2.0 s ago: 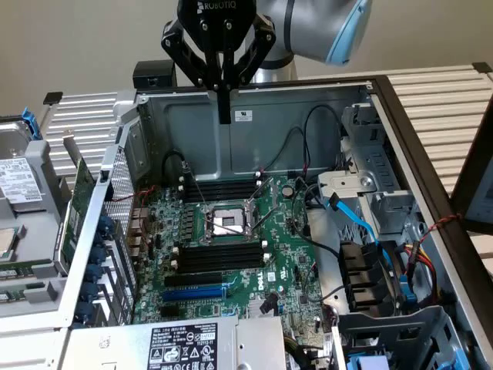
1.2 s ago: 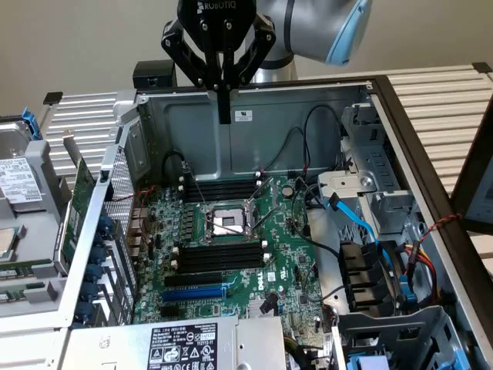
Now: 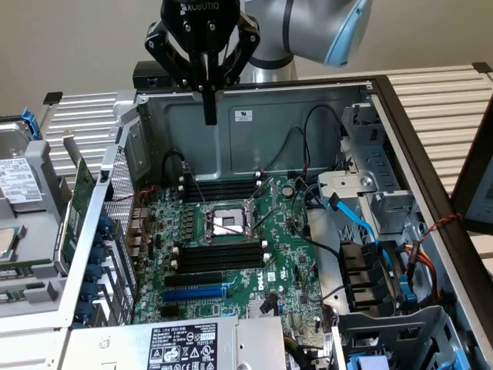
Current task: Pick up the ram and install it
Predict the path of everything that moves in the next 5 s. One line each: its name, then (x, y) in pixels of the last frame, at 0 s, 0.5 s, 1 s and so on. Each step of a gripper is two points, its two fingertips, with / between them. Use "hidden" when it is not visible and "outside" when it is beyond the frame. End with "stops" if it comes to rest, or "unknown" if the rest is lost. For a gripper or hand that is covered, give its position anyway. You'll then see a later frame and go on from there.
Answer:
black two-finger gripper: (208, 125)/(214, 125) (193, 126)/(199, 126) (177, 127)/(183, 127) (159, 129)/(165, 129) (140, 131)/(146, 131) (122, 135)/(128, 135) (104, 141)/(111, 141) (86, 147)/(93, 146) (69, 153)/(76, 152) (51, 158)/(58, 157) (33, 162)/(40, 162)

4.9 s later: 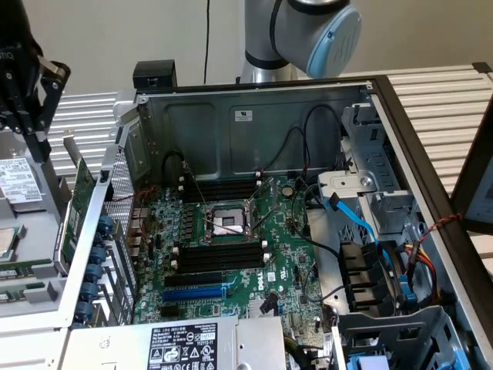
black two-finger gripper: (37, 163)/(44, 162) (18, 162)/(25, 161) (7, 161)/(14, 160) outside outside outside outside outside outside outside outside

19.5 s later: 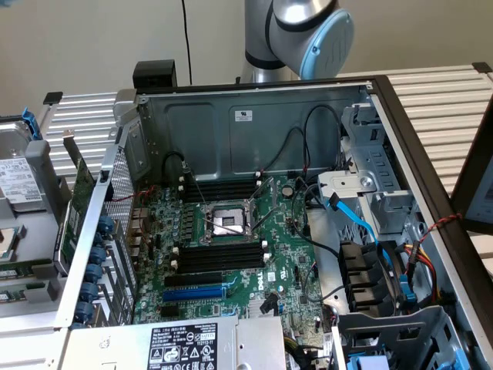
green RAM stick: (15, 294) (15, 294) (15, 294) (15, 294) (15, 294) (15, 294) (15, 294) (15, 294) (15, 294) (12, 282) (9, 271)
black two-finger gripper: outside outside (0, 279)/(5, 256) (1, 287)/(9, 263) (4, 294)/(13, 269) (8, 299)/(15, 274) (10, 301)/(17, 278) (12, 299)/(17, 283) (15, 295)/(17, 289) (10, 283)/(12, 279) (5, 272)/(6, 268)

